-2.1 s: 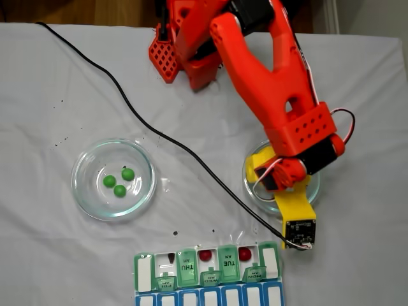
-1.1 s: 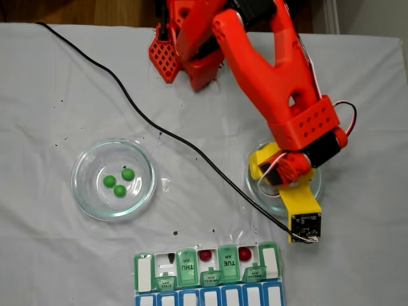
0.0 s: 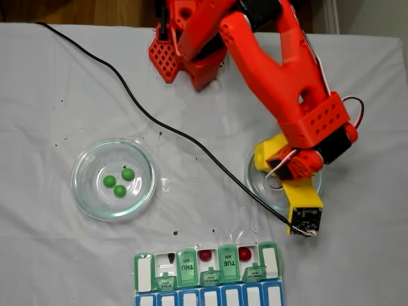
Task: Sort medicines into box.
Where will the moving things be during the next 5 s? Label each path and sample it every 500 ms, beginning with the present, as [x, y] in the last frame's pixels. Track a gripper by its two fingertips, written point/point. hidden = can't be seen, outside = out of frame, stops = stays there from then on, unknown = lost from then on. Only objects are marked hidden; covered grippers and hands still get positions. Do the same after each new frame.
red pill: hidden hidden hidden [210, 240] [191, 242] hidden hidden hidden hidden [169, 262] [169, 262]
gripper: [246, 149]/[257, 149] [247, 151]/[253, 151] [261, 162]/[267, 164] [253, 220]/[258, 227] [178, 237]/[180, 244] [171, 244]/[173, 251] [164, 255]/[166, 263] [158, 266]/[159, 274] [160, 261]/[164, 283] [138, 233]/[138, 234] [120, 168]/[121, 169]

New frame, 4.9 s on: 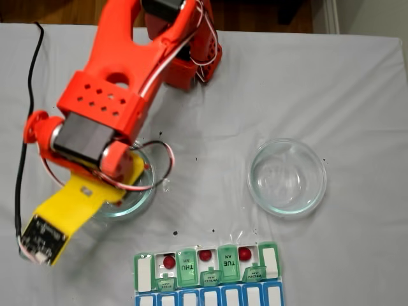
green pill: hidden hidden hidden hidden hidden hidden hidden hidden hidden [136, 220] [220, 247]
gripper: [119, 175]/[119, 175] [111, 170]/[125, 181] [118, 163]/[135, 175] [118, 169]/[134, 180] [120, 170]/[136, 182] [121, 171]/[136, 182] [123, 172]/[138, 183] [124, 174]/[135, 181] [127, 172]/[132, 177] [125, 207]/[131, 213] [229, 248]/[234, 255]

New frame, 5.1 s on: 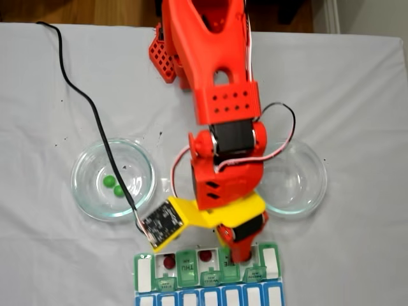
green pill: [233, 251] [239, 248] [244, 248] [249, 256] [251, 263] [248, 264] [245, 265] stops
gripper: [231, 253]/[236, 259] [241, 243]/[246, 249] [246, 251]/[251, 257] [246, 256]/[253, 264] [245, 258]/[260, 273] [244, 257]/[257, 270] [214, 210]/[215, 211] [143, 182]/[143, 182] [114, 181]/[115, 182] [113, 190]/[116, 193] [114, 190]/[125, 200]

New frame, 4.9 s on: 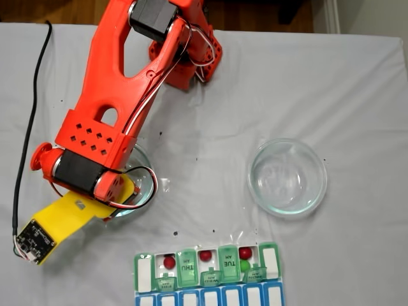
gripper: [114, 191]/[123, 200] [115, 187]/[127, 199] [115, 187]/[126, 199] [114, 189]/[125, 200] [115, 189]/[125, 198] [114, 190]/[124, 199] [113, 193]/[122, 202] [115, 190]/[124, 199] [117, 188]/[121, 193] [125, 188]/[130, 193] [146, 240]/[149, 247]

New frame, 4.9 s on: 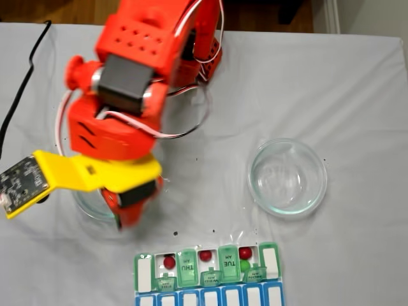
green pill: [120, 219] [203, 256] [205, 254] [210, 262] [209, 256] [206, 256] hidden hidden [210, 273] [205, 268] [205, 268]
gripper: [126, 224]/[130, 231] [201, 254]/[204, 261] [204, 251]/[208, 258] [208, 260]/[212, 267] [207, 255]/[211, 261] [204, 253]/[208, 259] [202, 260]/[206, 266] [203, 263]/[209, 273] [203, 262]/[217, 285] [202, 251]/[206, 257] [169, 213]/[169, 213]

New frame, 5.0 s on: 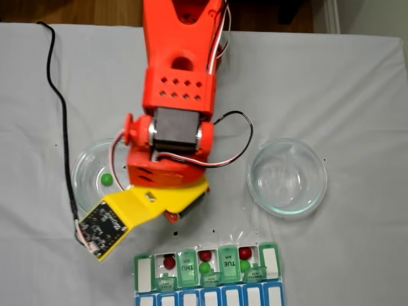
gripper: [169, 213]/[169, 213] [113, 182]/[113, 182] [101, 174]/[101, 174] [100, 174]/[111, 186] [99, 175]/[111, 187] [97, 178]/[110, 190] [98, 177]/[111, 189] [103, 175]/[115, 187] [101, 178]/[114, 191] [100, 179]/[113, 192] [104, 179]/[117, 191]

